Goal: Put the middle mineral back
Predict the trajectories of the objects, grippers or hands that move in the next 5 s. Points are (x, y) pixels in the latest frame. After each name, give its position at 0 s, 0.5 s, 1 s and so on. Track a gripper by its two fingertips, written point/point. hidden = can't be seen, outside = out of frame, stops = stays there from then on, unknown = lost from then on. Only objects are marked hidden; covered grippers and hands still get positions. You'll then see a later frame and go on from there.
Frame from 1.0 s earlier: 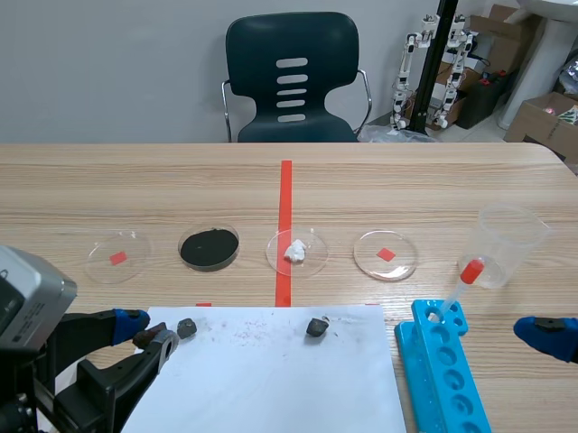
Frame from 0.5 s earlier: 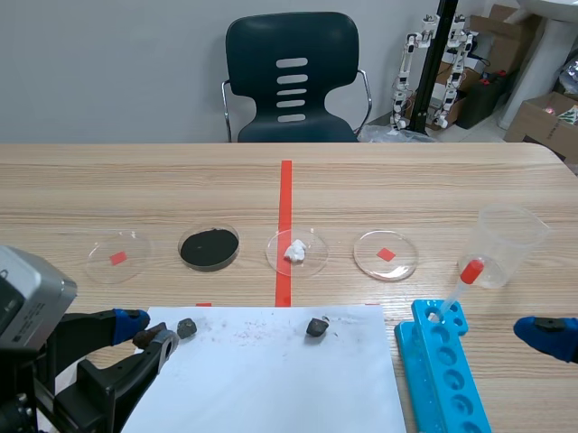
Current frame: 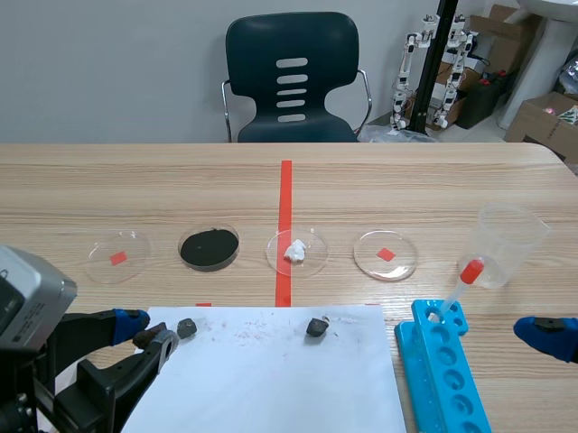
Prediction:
dark brown mineral rock: (151, 336) (191, 328) (257, 297) (272, 300) (257, 316) (256, 321) stops
robot's left gripper: (152, 327)/(168, 338) (189, 319)/(204, 330) (257, 287)/(271, 298) (272, 293)/(285, 301) (259, 309)/(270, 316) (256, 315)/(268, 322) (248, 312)/(275, 327) (225, 296)/(283, 330) stops

